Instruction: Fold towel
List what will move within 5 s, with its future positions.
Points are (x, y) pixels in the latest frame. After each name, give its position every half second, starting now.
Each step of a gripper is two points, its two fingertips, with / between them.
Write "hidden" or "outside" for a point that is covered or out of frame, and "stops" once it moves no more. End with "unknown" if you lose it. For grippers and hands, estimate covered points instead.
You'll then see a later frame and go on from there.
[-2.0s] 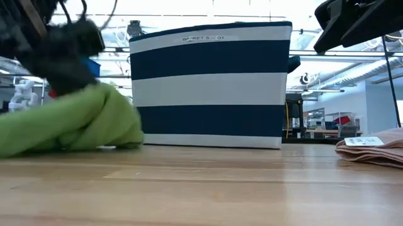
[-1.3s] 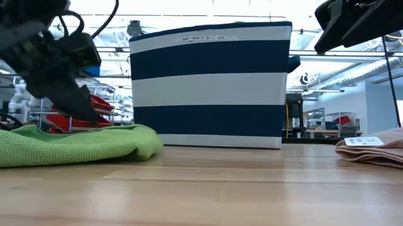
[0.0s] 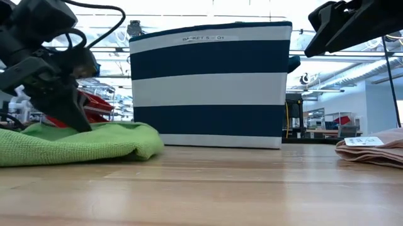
green towel: (68, 145) (74, 119) (66, 95) (65, 96) (64, 96) (74, 93) (92, 91) (109, 109) (126, 127) (129, 131) (129, 131)
robot's left gripper: (89, 131)/(89, 131) (118, 57)/(118, 57) outside outside outside (58, 10)/(57, 10) (60, 33)/(58, 30) (73, 119)/(65, 114) (85, 133)/(75, 130) (100, 124)/(93, 121) (104, 120)/(97, 116)
robot's right gripper: (327, 51)/(307, 55) (316, 34)/(293, 42) (207, 56)/(202, 57) (158, 116)/(161, 110) (153, 114)/(157, 108) (162, 113)/(162, 112) (228, 7)/(228, 7) (254, 49)/(254, 49) (261, 59)/(261, 59) (268, 67)/(268, 67) (267, 65)/(267, 65)

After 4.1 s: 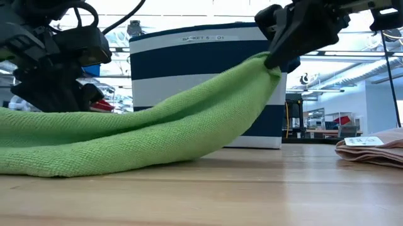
green towel: (129, 131) (129, 131) (129, 131) (129, 131) (129, 131) (129, 131) (132, 131) (144, 113) (220, 83) (258, 65) (228, 59)
robot's left gripper: (90, 132)/(80, 129) (102, 118)/(94, 113) (108, 121)/(99, 117) (104, 136)/(92, 134) (107, 144)/(99, 143) (113, 141)/(107, 140) (112, 138)/(111, 138) (151, 57)/(151, 57) outside outside outside
robot's right gripper: (266, 65)/(266, 65) (267, 66)/(267, 66) (267, 65)/(267, 65) (265, 64)/(265, 64) (266, 64)/(266, 64) (266, 64)/(266, 64) (268, 67)/(268, 67) (272, 59)/(272, 59) outside outside outside

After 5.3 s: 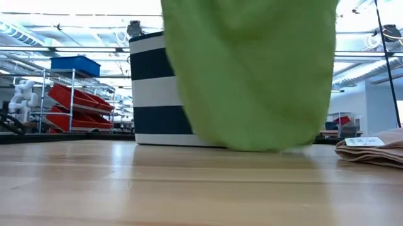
green towel: (253, 53) (245, 87) (227, 121) (229, 144) (237, 148) (239, 145) (239, 145) (239, 150) stops
robot's left gripper: outside outside (109, 12)/(109, 12) (161, 80)/(160, 80) (173, 96)/(173, 96) (161, 105)/(161, 105) (162, 108)/(162, 108) (161, 107)/(159, 109) (159, 108)/(155, 109) (136, 85)/(121, 79) (171, 120)/(158, 121)
robot's right gripper: outside outside outside (339, 109)/(339, 109) (297, 93)/(297, 93) (298, 109)/(298, 109) (299, 111)/(298, 110) (305, 114)/(295, 110) (321, 106)/(305, 104) (376, 70)/(339, 76) (399, 146)/(358, 140)

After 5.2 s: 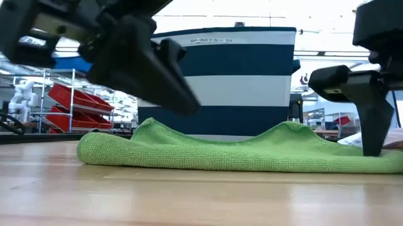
green towel: (241, 152) (229, 151) (216, 151) (203, 151) (201, 151) (202, 149) (208, 149) (214, 153) (221, 135) (250, 122) (273, 123)
robot's left gripper: (199, 104)/(190, 105) (241, 107)/(238, 110) (280, 108)/(285, 112) (282, 109)/(287, 110) (275, 107)/(288, 107) (270, 120)/(277, 122) (268, 129)/(268, 130) (253, 140)/(253, 140) (250, 105)/(250, 105) (243, 61)/(243, 61) (231, 79)/(230, 79)
robot's right gripper: outside/(371, 161) (378, 169)/(373, 167) (337, 141)/(337, 141) (289, 124)/(289, 124) (285, 121)/(284, 121) (271, 110)/(271, 110) (320, 136)/(292, 126) (361, 157)/(312, 143) (336, 170)/(318, 160) (384, 128)/(383, 128) outside

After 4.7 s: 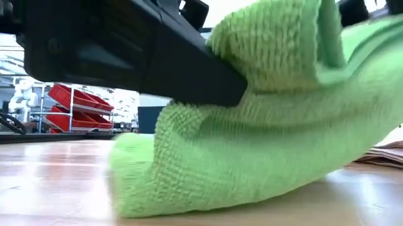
green towel: (268, 122) (276, 124) (284, 125) (280, 123) (275, 141) (307, 164) (311, 162) (310, 155) (309, 147) (309, 142) (309, 116)
robot's left gripper: (236, 76)/(235, 76) (213, 88)/(212, 88) (211, 78)/(210, 78) (196, 48)/(194, 48) (177, 108)/(176, 109) (191, 172)/(191, 172) (206, 154)/(205, 154) (226, 124)/(226, 125) (263, 93)/(263, 93) (264, 95)/(263, 95) (253, 81)/(253, 81)
robot's right gripper: outside outside (349, 56)/(304, 66) (279, 133)/(254, 128) (273, 169)/(256, 162) (280, 146)/(267, 139) (360, 77)/(322, 81) outside outside outside outside

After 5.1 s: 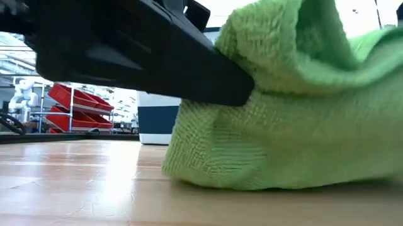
green towel: (309, 110) (315, 110) (302, 118) (287, 132) (283, 139) (283, 144) (283, 148) (283, 149) (284, 149) (287, 150) (289, 151)
robot's left gripper: (247, 75)/(247, 75) (252, 52)/(252, 52) (249, 41)/(249, 41) (220, 81)/(220, 81) (212, 111)/(214, 116) (203, 117)/(207, 127) (198, 108)/(203, 119) (203, 86)/(210, 94) (232, 106)/(240, 111) (215, 141)/(220, 149) (229, 120)/(235, 128)
robot's right gripper: outside outside (345, 61)/(345, 61) (308, 93)/(308, 93) (297, 112)/(295, 111) (304, 123)/(293, 116) (301, 121)/(291, 112) (317, 92)/(294, 93) (319, 99)/(295, 101) (344, 167)/(314, 158) (342, 146)/(312, 140)

